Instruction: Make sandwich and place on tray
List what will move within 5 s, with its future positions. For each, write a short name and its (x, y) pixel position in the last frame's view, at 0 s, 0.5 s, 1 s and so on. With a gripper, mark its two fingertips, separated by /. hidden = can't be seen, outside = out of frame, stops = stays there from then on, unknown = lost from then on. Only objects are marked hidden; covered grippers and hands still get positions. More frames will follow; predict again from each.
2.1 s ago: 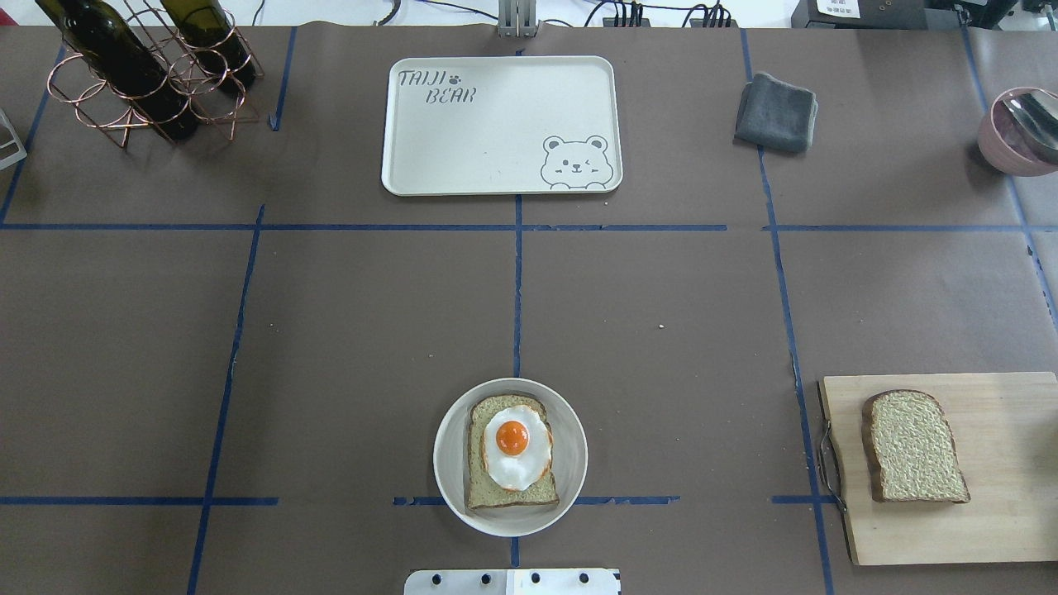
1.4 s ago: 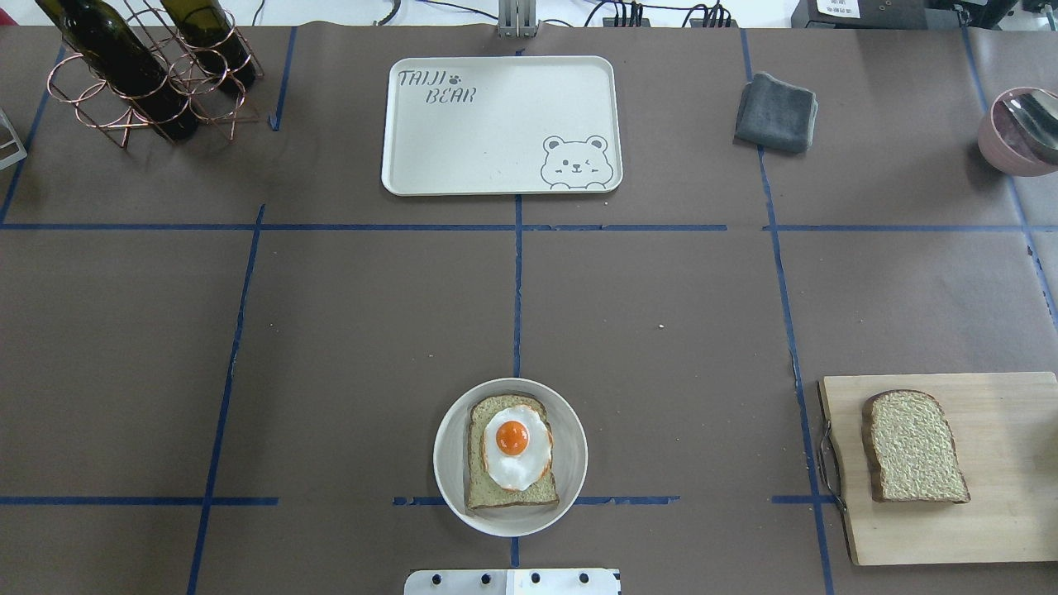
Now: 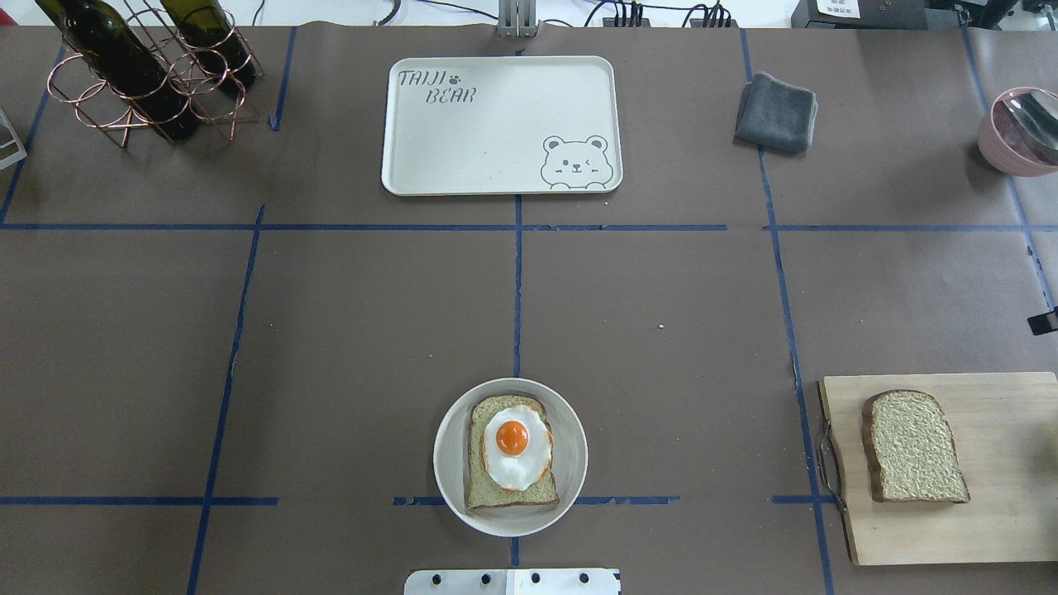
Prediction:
plain bread slice: (914, 448) (914, 448) (914, 448) (914, 448) (914, 448) (911, 449) (904, 451) (885, 443) (793, 409) (666, 363) (536, 413)
robot's right gripper: (1019, 339)/outside (954, 401)/(1003, 396) (932, 425)/(968, 419) (931, 436)/(959, 431) (934, 440)/(956, 436) (934, 442)/(949, 439) (937, 440)/(938, 440) (924, 434)/(924, 434) (869, 393)/(870, 393) (710, 344)/(711, 344) (561, 402)/(562, 402)

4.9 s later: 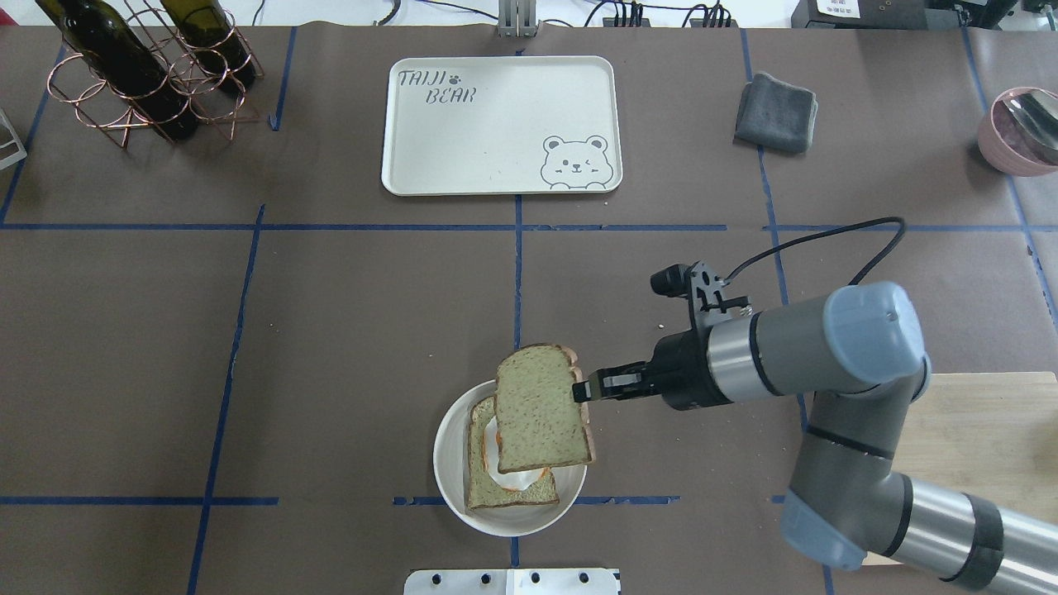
plain bread slice: (542, 408) (500, 445) stops
robot's left gripper: outside outside outside outside outside outside outside outside (38, 235)/(92, 255) (242, 346)/(304, 346) (371, 409)/(429, 400)
robot's right gripper: (575, 393)/(576, 393) (530, 437)/(531, 437) (534, 440)/(537, 440) (537, 412)/(580, 413) (618, 317)/(677, 323) (759, 256)/(818, 252) (970, 260)/(1025, 242) outside outside outside outside

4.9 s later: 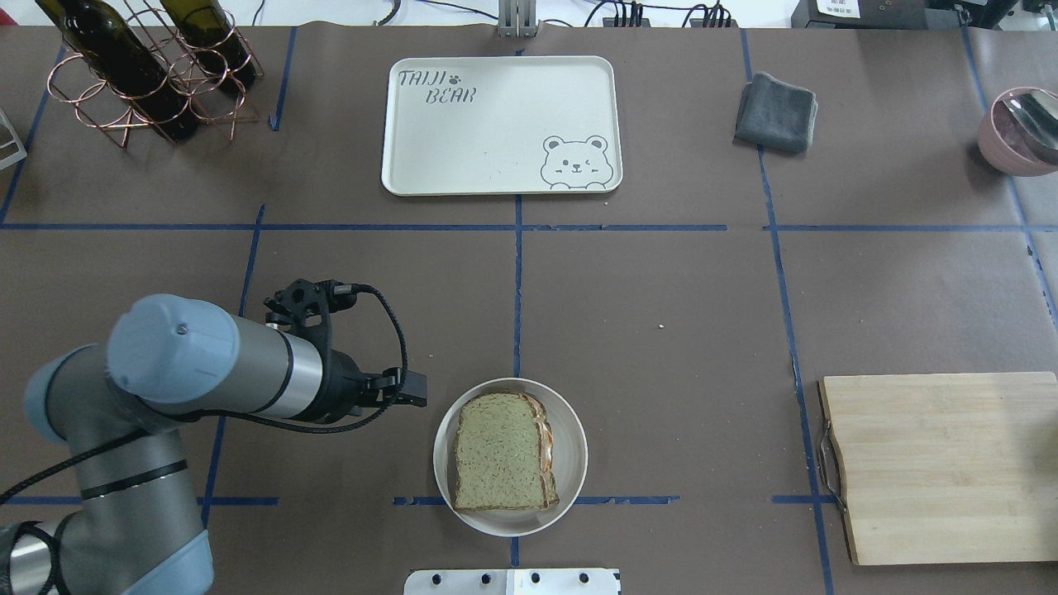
plain bread slice: (499, 451) (499, 451) (499, 451) (503, 451) (508, 445) (504, 404) (493, 263) (511, 165) (515, 117) (510, 107) (504, 108)
round white plate: (511, 456) (511, 456) (511, 456) (514, 455) (517, 451) (512, 410) (499, 266) (513, 170) (514, 121) stops
bread slice with egg topping: (511, 453) (511, 453) (511, 453) (514, 452) (517, 446) (514, 405) (501, 263) (517, 168) (519, 120) stops
fried egg: (517, 446) (517, 446) (517, 446) (521, 445) (526, 439) (522, 399) (506, 264) hidden hidden hidden hidden
robot's left gripper: (360, 404)/(419, 395) (398, 427)/(448, 420) (421, 450)/(449, 446) (439, 455)/(459, 453) (447, 451)/(450, 451) (438, 397)/(440, 396) (426, 281)/(428, 280) (443, 169)/(445, 168) (457, 130)/(459, 129) (443, 123)/(460, 117) (410, 100)/(460, 88)

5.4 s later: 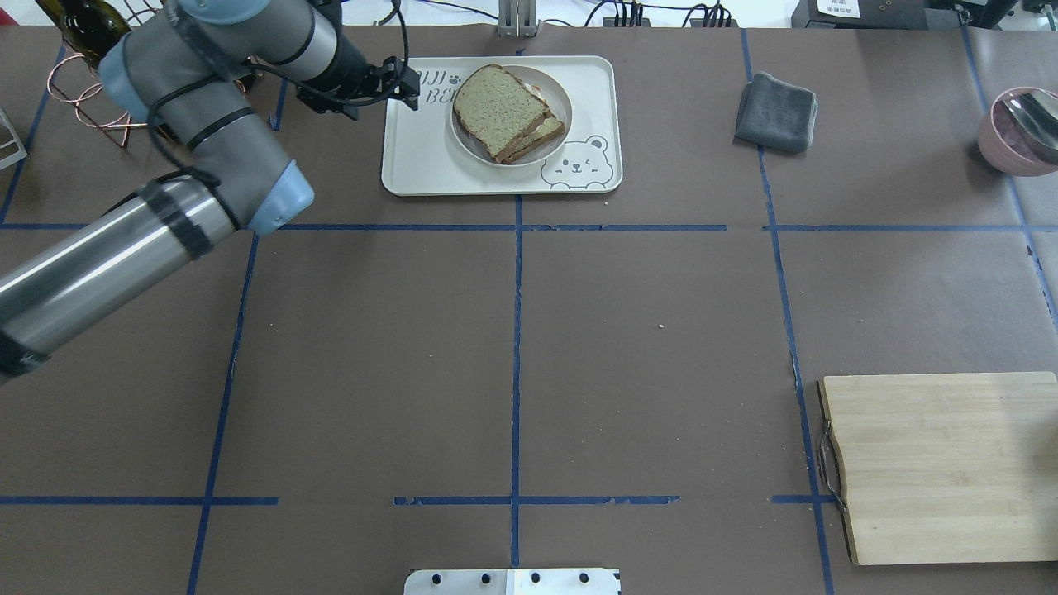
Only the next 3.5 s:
robot's left gripper: (358, 115)/(412, 106) (211, 184)/(269, 186) outside outside outside outside stops

